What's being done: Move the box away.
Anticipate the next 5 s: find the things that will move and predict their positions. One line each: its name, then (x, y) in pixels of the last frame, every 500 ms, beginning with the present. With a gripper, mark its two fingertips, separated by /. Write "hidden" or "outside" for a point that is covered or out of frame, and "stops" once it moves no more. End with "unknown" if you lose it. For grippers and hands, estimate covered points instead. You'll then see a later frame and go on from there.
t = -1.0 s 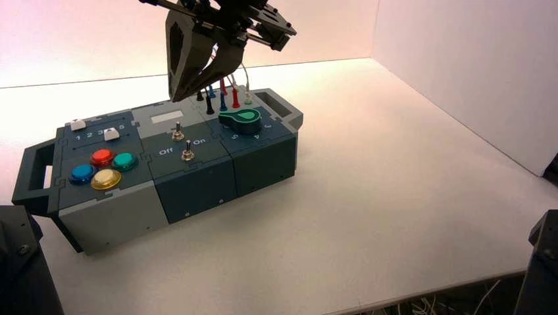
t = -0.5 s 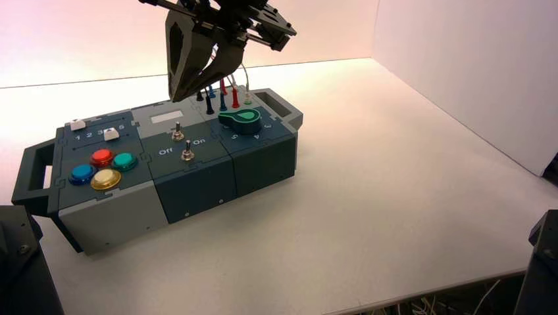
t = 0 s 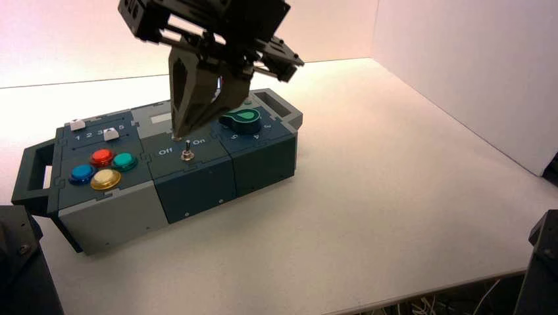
grey and blue control box: (165, 164) (165, 164) (165, 164) (165, 164) (165, 164) (165, 164) (164, 161) (161, 152) (159, 147) stops
robot's right gripper: (178, 133)/(179, 133) (175, 169)/(176, 169) (179, 196)/(179, 196) (164, 201)/(165, 200) (165, 210)/(166, 209) (157, 209)/(158, 209) (158, 199)/(159, 199) (156, 167)/(156, 167) (158, 138)/(158, 138) (156, 143)/(157, 143) (169, 167)/(169, 167)

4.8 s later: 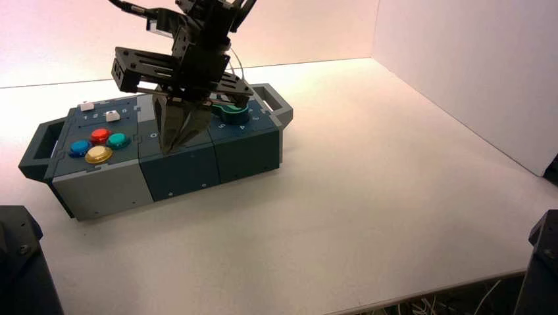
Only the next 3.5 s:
grey and blue control box: (159, 147) (159, 143) (160, 133) (161, 121) stops
robot's right gripper: (164, 153)/(165, 153) (160, 179)/(161, 179) (173, 164)/(173, 164) (172, 140)/(173, 140) (171, 139)/(171, 139) (178, 111)/(179, 111) (179, 79)/(180, 79) (180, 61)/(180, 61)

